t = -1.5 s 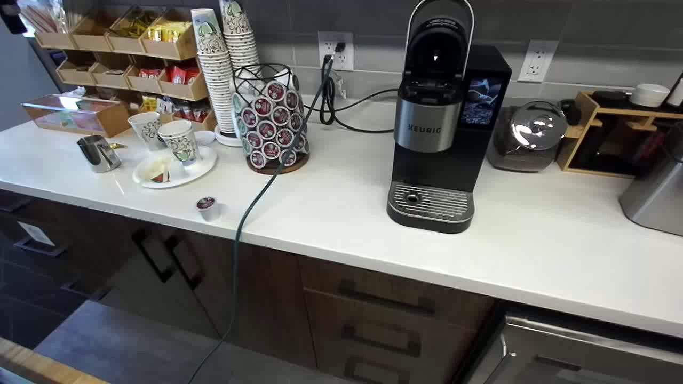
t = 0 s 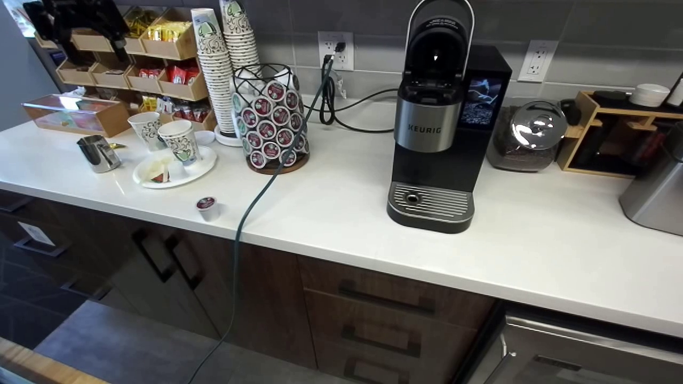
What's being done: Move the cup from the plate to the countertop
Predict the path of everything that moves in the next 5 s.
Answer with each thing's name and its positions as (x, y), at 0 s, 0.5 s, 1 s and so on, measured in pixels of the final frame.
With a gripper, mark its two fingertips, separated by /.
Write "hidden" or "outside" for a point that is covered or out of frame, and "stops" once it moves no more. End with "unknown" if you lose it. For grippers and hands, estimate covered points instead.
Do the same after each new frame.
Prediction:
patterned paper cup: (180, 142) (180, 142) (180, 142) (180, 142) (181, 142) (182, 140) (166, 130) (145, 131) (161, 153) (176, 153) (202, 153)
gripper: (125, 61)/(82, 64) (159, 79)/(123, 86) (179, 111)/(146, 119) (184, 123)/(155, 130) (172, 130)/(156, 133) (167, 133)/(165, 133) (148, 106)/(146, 106) (121, 109)/(119, 109) (142, 137)/(140, 137) (159, 140)/(157, 140) (195, 133)/(194, 133)

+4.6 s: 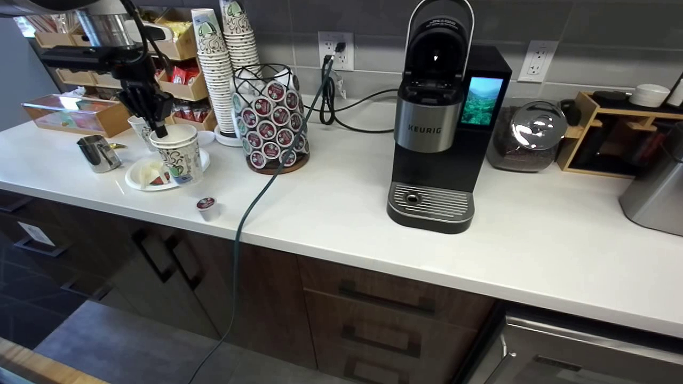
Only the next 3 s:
patterned paper cup: (178, 153) (208, 153) (238, 154) (245, 152) (243, 159) (236, 169) (234, 177)
gripper: (163, 137)/(162, 137) (203, 134)/(202, 134) (228, 139)/(226, 139) (231, 137)/(230, 137) (230, 139)/(229, 139) (225, 158)/(223, 158) (226, 147)/(211, 143)

